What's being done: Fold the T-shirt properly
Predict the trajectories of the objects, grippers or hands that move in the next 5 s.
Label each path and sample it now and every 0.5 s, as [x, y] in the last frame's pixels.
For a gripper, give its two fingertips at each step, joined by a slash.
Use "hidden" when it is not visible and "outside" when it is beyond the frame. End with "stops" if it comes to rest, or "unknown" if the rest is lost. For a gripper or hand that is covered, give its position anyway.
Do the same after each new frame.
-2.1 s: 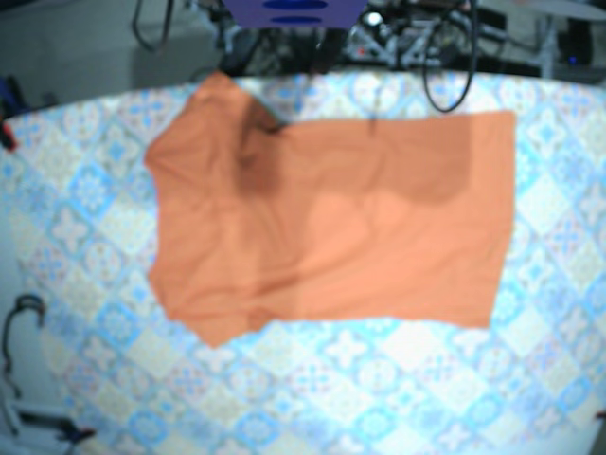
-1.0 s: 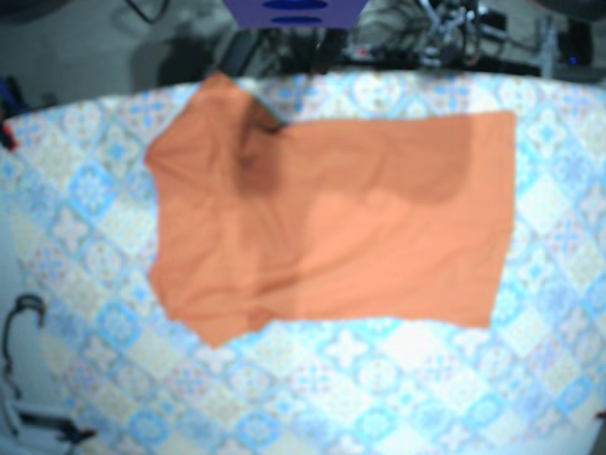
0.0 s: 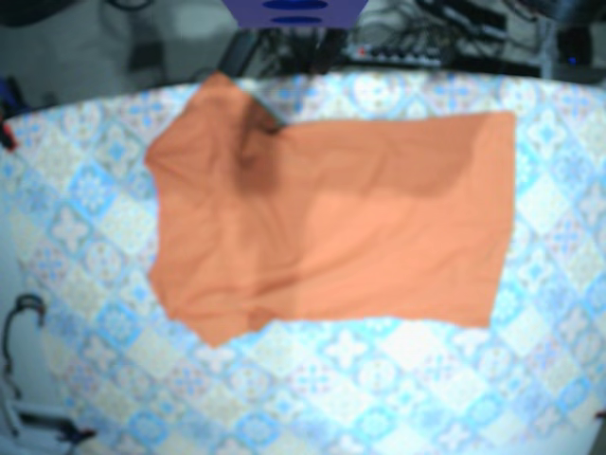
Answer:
robot's left gripper: [523, 3]/[522, 2] [548, 70]/[547, 69] [539, 141]/[538, 140] [517, 152]/[517, 150] [493, 152]/[491, 148] [494, 157]/[488, 147] [489, 153]/[483, 143] stops
robot's right gripper: outside [23, 18]/[19, 19] outside [4, 119]/outside [94, 122]/[92, 125] [133, 127]/[131, 132] [165, 122]/[163, 126] [161, 115]/[157, 133] [160, 105]/[154, 132] [162, 117]/[157, 143] [195, 110]/[193, 136]

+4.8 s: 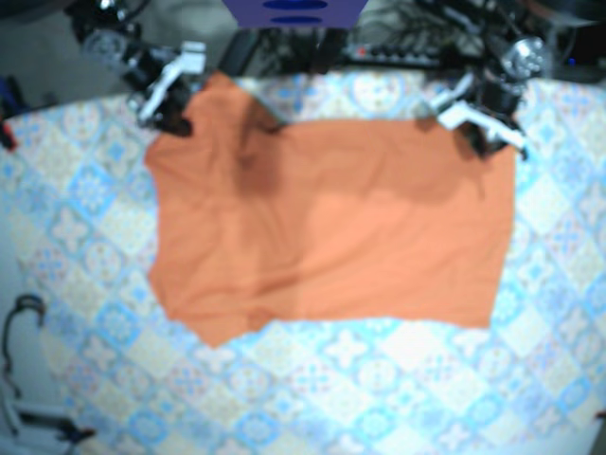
robot's left gripper: [492, 152]/[486, 142] [491, 152]/[486, 142] [490, 126]/[485, 117] [549, 115]/[530, 89] [542, 125]/[526, 104] [534, 123]/[522, 103] [536, 110]/[523, 90] [537, 117]/[525, 97] [533, 119]/[522, 99] [519, 135]/[507, 115] [513, 146]/[502, 126]
robot's right gripper: [185, 111]/[182, 136] [197, 114]/[195, 135] [193, 124]/[193, 126] stops

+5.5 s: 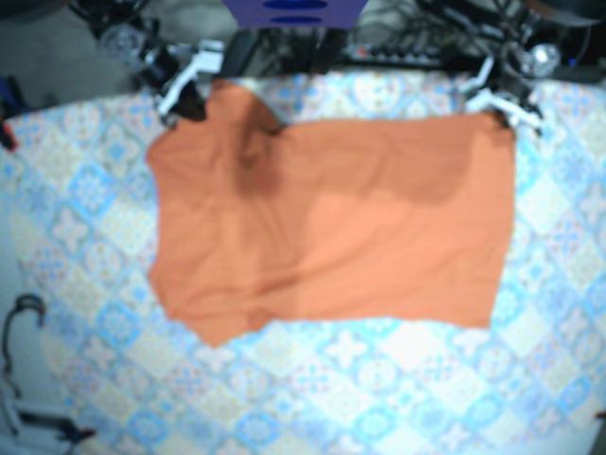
robot's left gripper: [512, 122]/[501, 101] [517, 120]/[505, 99] [521, 113]/[510, 93] [521, 134]/[510, 113] [511, 117]/[500, 96] [513, 128]/[502, 108] [515, 134]/[505, 114] [511, 156]/[500, 135] [511, 145]/[500, 125] [518, 133]/[507, 113] [516, 136]/[509, 123]

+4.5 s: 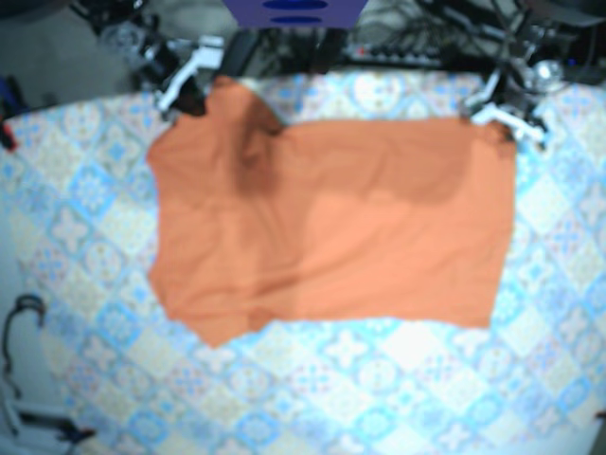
orange T-shirt: [322, 214] [322, 214] [322, 214] [322, 210] [321, 195] [320, 180] [319, 171] [320, 174] [322, 184] [324, 193] [325, 197]
robot's left gripper: [518, 133]/[507, 113] [516, 136]/[509, 123] [512, 129]/[511, 127] [513, 120]/[512, 119] [524, 113]/[523, 111] [533, 94]/[532, 92] [531, 83]/[530, 81] [532, 101]/[531, 99] [528, 123]/[527, 121] [536, 124]/[535, 123] [537, 139]/[536, 138]
robot's right gripper: [195, 118]/[194, 120] [195, 118]/[195, 119] [193, 114]/[193, 115] [190, 108]/[189, 109] [174, 100]/[174, 101] [162, 77]/[162, 78] [161, 71]/[161, 72] [143, 95]/[142, 96] [151, 113]/[150, 114] [159, 131]/[159, 132] [178, 141]/[178, 142]

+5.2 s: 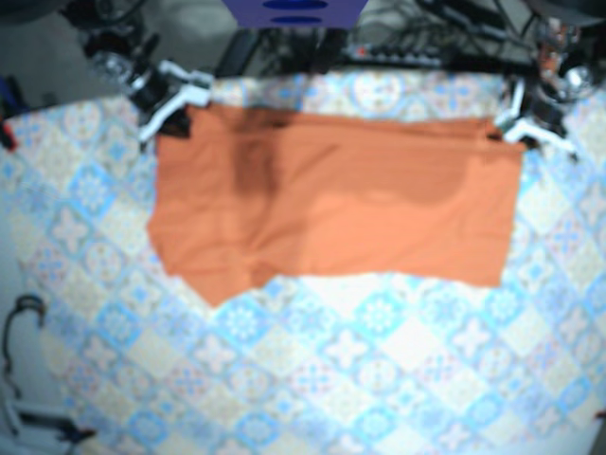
robot's left gripper: [536, 141]/[535, 139] [528, 151]/[527, 149] [527, 162]/[525, 160] [527, 165]/[526, 163] [514, 168]/[513, 166] [506, 181]/[505, 180] [505, 169]/[504, 167] [509, 179]/[502, 165] [524, 185]/[510, 159] [533, 167]/[517, 140] [545, 176]/[526, 150]
robot's right gripper: [178, 140]/[178, 141] [172, 147]/[172, 148] [172, 146]/[172, 147] [172, 142]/[172, 143] [173, 142]/[172, 143] [172, 142]/[172, 143] [173, 142]/[172, 143] [174, 137]/[171, 147] [175, 132]/[168, 154] [175, 131]/[167, 153] [170, 133]/[163, 155]

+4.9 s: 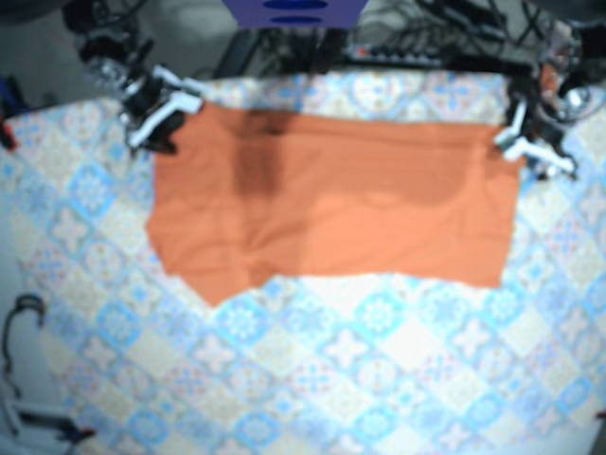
robot's left gripper: [543, 173]/[526, 147] [545, 176]/[525, 150] [545, 173]/[524, 149] [551, 140]/[532, 114] [542, 136]/[523, 109] [541, 127]/[523, 100] stops
robot's right gripper: [171, 132]/[164, 154] [158, 146]/[150, 168] [170, 142]/[160, 163] [151, 111]/[141, 133] [150, 102]/[143, 118] [149, 91]/[142, 108] [153, 95]/[146, 112] [152, 96]/[146, 112] [155, 109]/[148, 126] [154, 104]/[147, 121] [154, 103]/[148, 117]

